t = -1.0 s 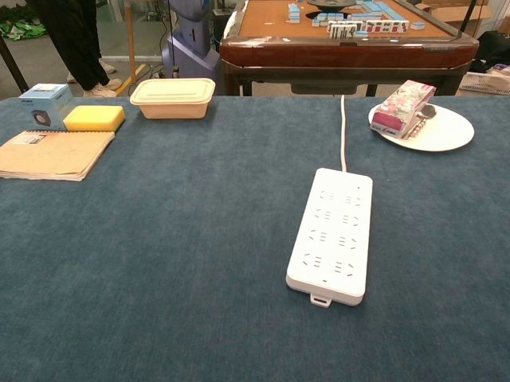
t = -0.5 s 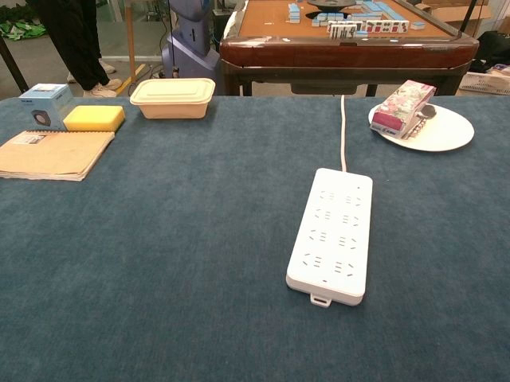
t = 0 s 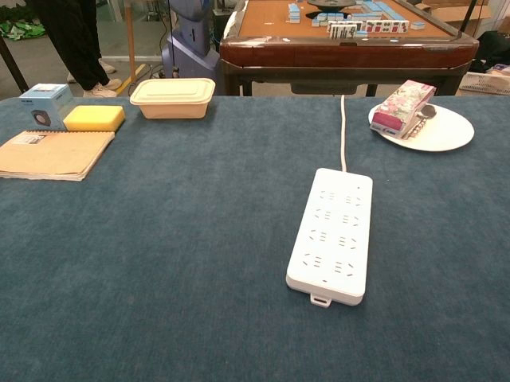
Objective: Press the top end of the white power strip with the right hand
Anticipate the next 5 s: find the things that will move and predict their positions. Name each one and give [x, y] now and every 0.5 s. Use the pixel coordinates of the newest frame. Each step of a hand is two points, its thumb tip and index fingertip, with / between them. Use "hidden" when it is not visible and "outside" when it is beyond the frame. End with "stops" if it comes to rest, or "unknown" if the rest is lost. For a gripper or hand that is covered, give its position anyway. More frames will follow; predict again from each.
silver five-fingered robot hand: outside [470, 90]/[430, 106] [412, 131]/[383, 146] [385, 155]/[361, 169] [366, 165]/[345, 179] [361, 168]/[341, 183] [362, 170]/[343, 185] [362, 171]/[345, 187] [364, 149]/[342, 166] [448, 143]/[421, 128] outside

